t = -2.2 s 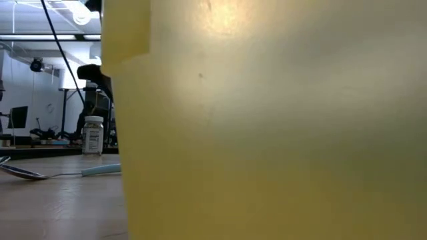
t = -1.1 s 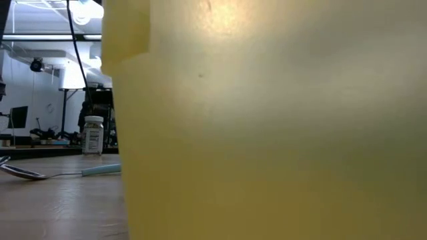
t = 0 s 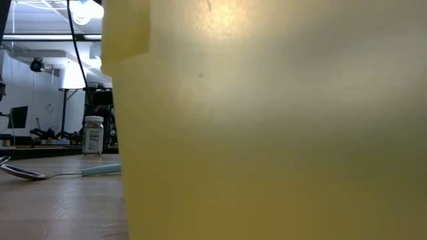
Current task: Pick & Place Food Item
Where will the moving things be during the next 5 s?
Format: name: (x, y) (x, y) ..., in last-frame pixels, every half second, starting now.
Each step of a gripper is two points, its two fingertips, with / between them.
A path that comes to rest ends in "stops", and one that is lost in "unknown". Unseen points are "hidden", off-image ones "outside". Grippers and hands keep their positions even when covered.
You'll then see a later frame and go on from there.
robot's left gripper: (135, 135)/(152, 134) (145, 118)/(162, 114) (177, 92)/(194, 84) (223, 92)/(240, 84) (245, 121)/(263, 114) (245, 134)/(266, 127) (242, 126)/(269, 116) (226, 85)/(249, 74) (198, 61)/(219, 53) (168, 52)/(178, 38) (151, 39)/(153, 21)

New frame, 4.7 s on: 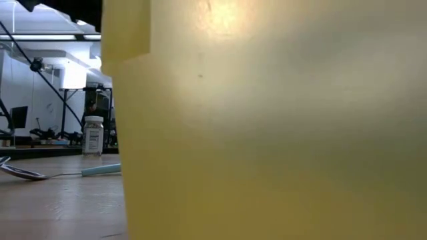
robot's left gripper: (153, 44)/(157, 28) (152, 39)/(153, 22) (150, 43)/(152, 26) (149, 46)/(151, 30) (147, 50)/(148, 36) stops
robot's right gripper: (267, 58)/(266, 69) (267, 58)/(266, 69) (267, 58)/(266, 69) (267, 58)/(266, 69) (267, 57)/(266, 68) (275, 49)/(265, 61) (266, 77)/(253, 85) (261, 109)/(242, 113) (264, 127)/(244, 125) (265, 139)/(245, 136) (260, 139)/(248, 137)

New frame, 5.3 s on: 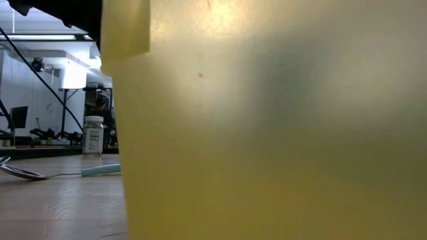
robot's right gripper: (261, 139)/(249, 137) (261, 139)/(249, 137) (261, 117)/(249, 116) (291, 64)/(279, 66) (366, 25)/(351, 38) outside outside outside outside outside outside

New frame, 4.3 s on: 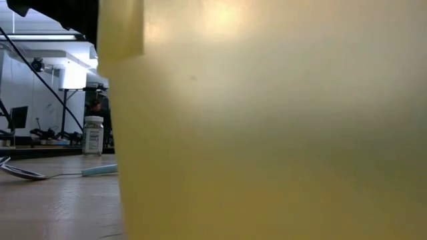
robot's right gripper: outside outside outside outside (418, 4)/(409, 26) (331, 22)/(330, 39) (293, 36)/(289, 47) (283, 43)/(283, 51) (283, 37)/(281, 47) stops

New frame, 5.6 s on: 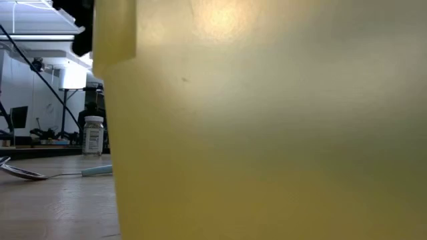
spice jar with white lid: (93, 136) (93, 136) (93, 136) (93, 136) (93, 136) (93, 136) (93, 136) (95, 136) (97, 134) (99, 132) (101, 131)
robot's left gripper: (129, 57)/(141, 38) (103, 64)/(124, 54) (82, 82)/(107, 80) (81, 103)/(104, 108) (83, 110)/(105, 115) (78, 124)/(102, 129) (80, 133)/(103, 137) (85, 134)/(101, 137) (86, 134)/(101, 137) (87, 135)/(102, 137) (95, 126)/(111, 126)

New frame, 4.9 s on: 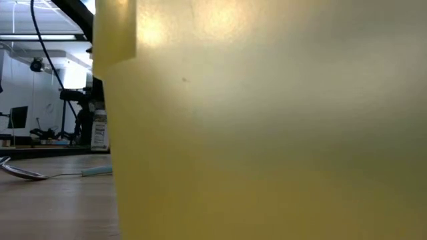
robot's left gripper: (92, 129)/(107, 130) (109, 110)/(125, 109) (138, 91)/(154, 84) (185, 79)/(199, 72) (225, 93)/(240, 86) (240, 118)/(255, 112) (241, 129)/(257, 124) (240, 134)/(258, 129) (236, 136)/(262, 129) (238, 112)/(263, 102) (228, 49)/(251, 39)

